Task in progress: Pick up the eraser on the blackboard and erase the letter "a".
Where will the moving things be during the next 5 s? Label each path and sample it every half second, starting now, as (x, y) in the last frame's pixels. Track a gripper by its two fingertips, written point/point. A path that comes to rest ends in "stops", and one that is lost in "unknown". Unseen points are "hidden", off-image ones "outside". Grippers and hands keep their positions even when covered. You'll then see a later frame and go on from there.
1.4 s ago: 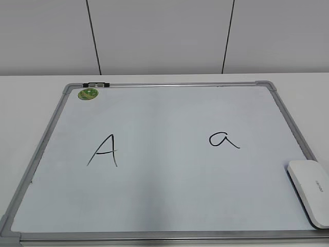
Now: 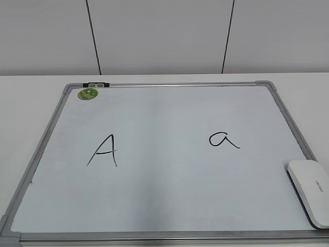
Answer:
robot's left gripper: outside outside outside outside outside/(6, 110) (6, 115)/(31, 115) (28, 130)/(47, 130) (41, 134)/(54, 132) (46, 142)/(57, 140) (50, 141)/(53, 141) (50, 141)/(51, 141)

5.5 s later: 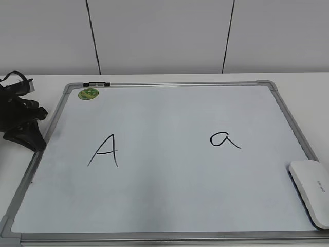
white board eraser: (314, 193) (314, 193) (314, 193) (314, 193) (315, 191) (317, 189) (318, 186) (306, 157) (267, 132) (255, 132) (247, 134)
robot's right gripper: outside outside (322, 176)/outside (309, 186)/outside (305, 198)/outside (304, 199)/outside (307, 194)/outside (300, 163)/(328, 163) (252, 135)/(275, 132) (240, 135)/(260, 130) (236, 138)/(255, 132)

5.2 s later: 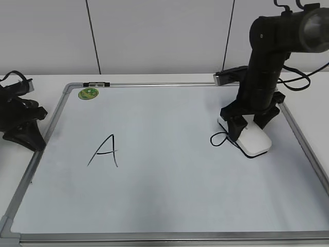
white board eraser: (245, 135) (210, 141) (204, 142) (227, 133) (243, 121) (258, 95) (285, 93) (291, 114) (297, 136) (291, 133) (289, 131)
robot's right gripper: (233, 138)/(252, 131) (200, 144)/(218, 135) (195, 145)/(213, 134) (217, 137)/(235, 128) (234, 127)/(253, 119) (246, 95)/(267, 91) (274, 101)/(298, 97) (285, 139)/(310, 138) (284, 135)/(309, 136) (278, 133)/(302, 133) (275, 132)/(301, 132)

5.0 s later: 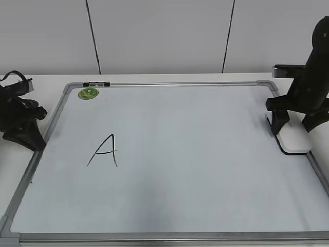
robot's left gripper: (48, 141)/(50, 141) (48, 142)/(50, 141) (40, 119)/(56, 115) (19, 73)/(37, 71) outside outside outside stops
robot's right gripper: (276, 132)/(301, 132) (275, 112)/(302, 112) (275, 91)/(302, 90) (295, 55)/(325, 55) outside outside stops

